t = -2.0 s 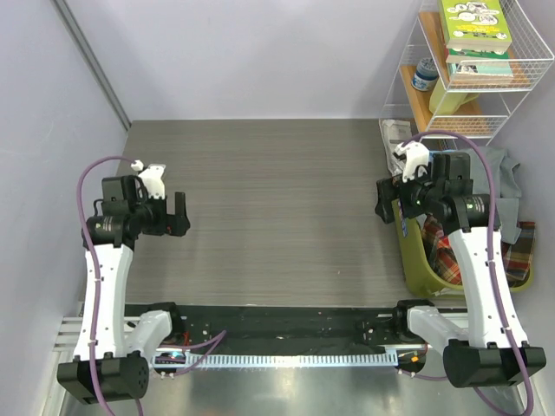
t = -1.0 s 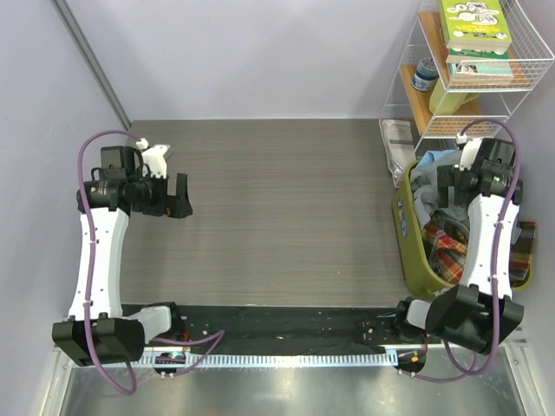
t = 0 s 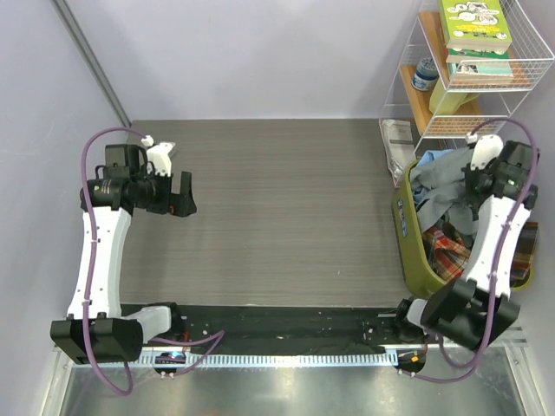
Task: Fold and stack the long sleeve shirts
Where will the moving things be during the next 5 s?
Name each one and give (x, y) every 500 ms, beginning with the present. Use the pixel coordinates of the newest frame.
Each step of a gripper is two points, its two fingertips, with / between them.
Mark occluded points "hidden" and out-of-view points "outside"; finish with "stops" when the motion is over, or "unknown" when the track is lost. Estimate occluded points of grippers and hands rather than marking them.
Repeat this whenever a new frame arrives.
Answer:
grey long sleeve shirt: (462, 186) (461, 152) (424, 118) (370, 117) (294, 125) (258, 155) (263, 198) (263, 213) (262, 208) (265, 210) (275, 225)
robot's left gripper: (166, 203)/(196, 208) (165, 196)/(196, 200) (163, 187)/(194, 186) (162, 191)/(193, 188) (156, 195)/(188, 192) (158, 192)/(190, 191) (188, 219)/(209, 232) (226, 206)/(243, 222) (255, 195)/(257, 196) (266, 217)/(266, 218) (242, 262)/(241, 278)
robot's right gripper: (472, 196)/(473, 196) (502, 121)/(503, 121) (464, 70)/(465, 69) (412, 6)/(413, 5) (258, 102)/(259, 101) (290, 140)/(315, 125) (290, 207)/(310, 197) (308, 228)/(316, 224) (319, 206)/(319, 206) (324, 186)/(324, 186) (323, 167)/(323, 167)

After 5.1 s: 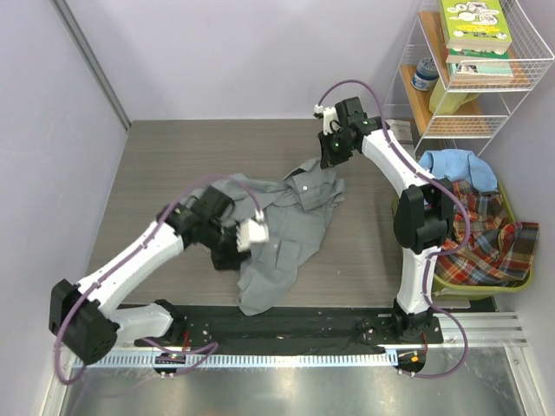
robot's left gripper: (239, 253)/(240, 269) (213, 227)/(223, 242) (212, 239)/(212, 239) (213, 237)/(219, 255) (214, 238)/(221, 257) (217, 255)/(217, 255) (210, 256)/(210, 256) (207, 236)/(207, 237) (204, 236)/(204, 236) (205, 235)/(205, 235) (198, 227)/(198, 227)
robot's right gripper: (322, 167)/(322, 167) (322, 145)/(322, 145) (326, 127)/(327, 127) (330, 140)/(330, 140) (329, 141)/(329, 141) (329, 147)/(329, 147) (329, 147)/(329, 147) (290, 131)/(309, 121) (316, 159)/(332, 154) (301, 182)/(318, 174) (312, 185)/(312, 185)

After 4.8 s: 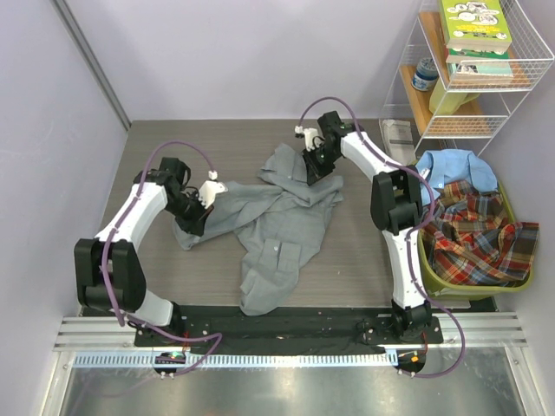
grey long sleeve shirt: (274, 224) (273, 224) (273, 223) (273, 221) (274, 220) (272, 218) (271, 222) (271, 222) (271, 221) (277, 201) (277, 186)
robot's left gripper: (203, 233)/(203, 234) (195, 223)/(195, 223) (195, 224)/(195, 224) (191, 220)/(191, 220) (186, 192)/(186, 192) (186, 203)/(186, 203) (187, 203)/(188, 204) (190, 206)/(190, 206) (186, 205)/(186, 205) (168, 178)/(169, 178) (158, 168)/(159, 168)
robot's right gripper: (309, 184)/(310, 184) (313, 168)/(321, 165) (285, 180)/(307, 173) (322, 169)/(323, 169) (345, 118)/(345, 118) (321, 107)/(321, 107) (304, 155)/(322, 151) (311, 191)/(323, 184) (319, 187)/(319, 187) (355, 122)/(355, 122) (358, 125)/(358, 125)

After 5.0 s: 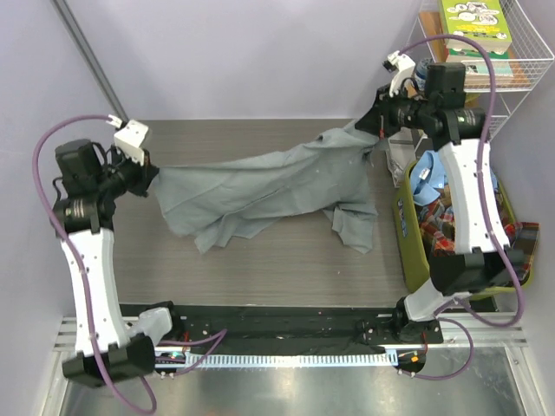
grey long sleeve shirt: (277, 185) (302, 143) (348, 90) (351, 150) (297, 168) (302, 191) (305, 192) (307, 192) (304, 192) (279, 121) (303, 97)
robot's left gripper: (158, 168)/(159, 168) (150, 95)/(151, 95) (128, 93)/(129, 93) (192, 185)/(204, 197) (193, 188)/(209, 201) (223, 219)/(234, 241) (243, 209)/(249, 233) (250, 223)/(250, 224) (193, 191)/(193, 191) (179, 89)/(180, 89) (154, 118)/(155, 118)
robot's right gripper: (358, 125)/(358, 125) (342, 67)/(342, 67) (371, 43)/(371, 43) (348, 168)/(348, 168) (322, 98)/(322, 98) (347, 150)/(347, 150) (357, 150)/(357, 150) (357, 154)/(357, 154) (368, 151)/(368, 151) (359, 51)/(359, 51) (371, 65)/(373, 64)

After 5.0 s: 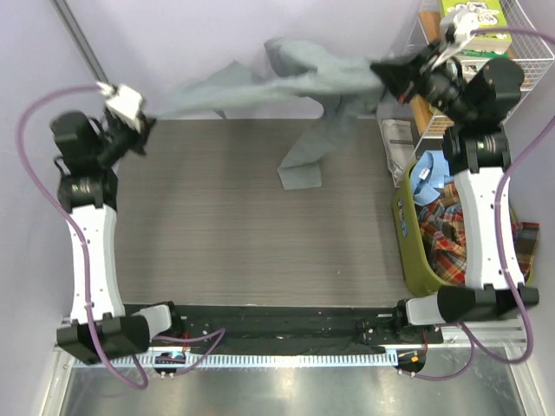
grey long sleeve shirt: (304, 95) (285, 150) (270, 197) (269, 208) (266, 213) (265, 213) (265, 213) (263, 214) (262, 227) (262, 231) (262, 231)
robot's left gripper: (154, 118)/(155, 119) (170, 230)/(185, 252) (183, 228)/(191, 236) (175, 262)/(177, 266) (179, 207)/(188, 218) (186, 190)/(198, 199) (186, 199)/(198, 208) (186, 207)/(196, 213) (184, 215)/(195, 222) (185, 218)/(196, 225) (183, 219)/(195, 226)
robot's right gripper: (371, 66)/(373, 65) (351, 221)/(364, 211) (343, 217)/(350, 215) (348, 248)/(350, 247) (336, 167)/(344, 163) (323, 159)/(340, 154) (324, 158)/(344, 153) (329, 167)/(329, 167) (307, 235)/(308, 233) (314, 176)/(327, 167) (296, 190)/(312, 181)

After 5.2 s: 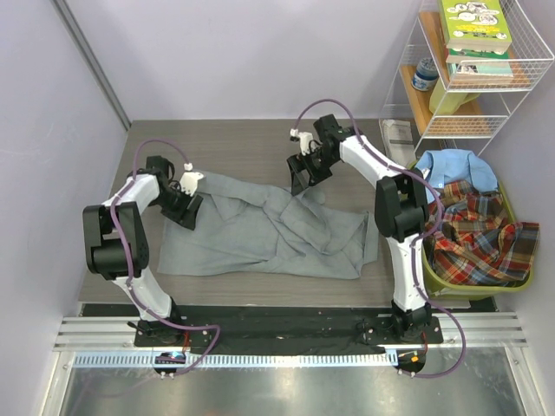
grey long sleeve shirt: (262, 231) (266, 227) (275, 216) (274, 216) (274, 217) (274, 217) (274, 217) (274, 217) (274, 216) (273, 211) (272, 205)
robot's left gripper: (182, 220)/(195, 228) (183, 224)/(185, 225) (183, 224)/(183, 224) (179, 218)/(187, 222) (206, 195)/(217, 204) (203, 190)/(213, 197) (210, 177)/(210, 177) (217, 177)/(231, 188) (222, 170)/(236, 181) (198, 133)/(212, 144) (184, 156)/(202, 166)
robot's right gripper: (293, 194)/(309, 186) (307, 186)/(307, 186) (331, 100)/(333, 98) (327, 122)/(351, 105) (297, 216)/(310, 206) (306, 235)/(320, 228) (307, 236)/(320, 228) (307, 236)/(320, 228) (307, 236)/(320, 228) (309, 229)/(322, 221) (302, 208)/(315, 198)

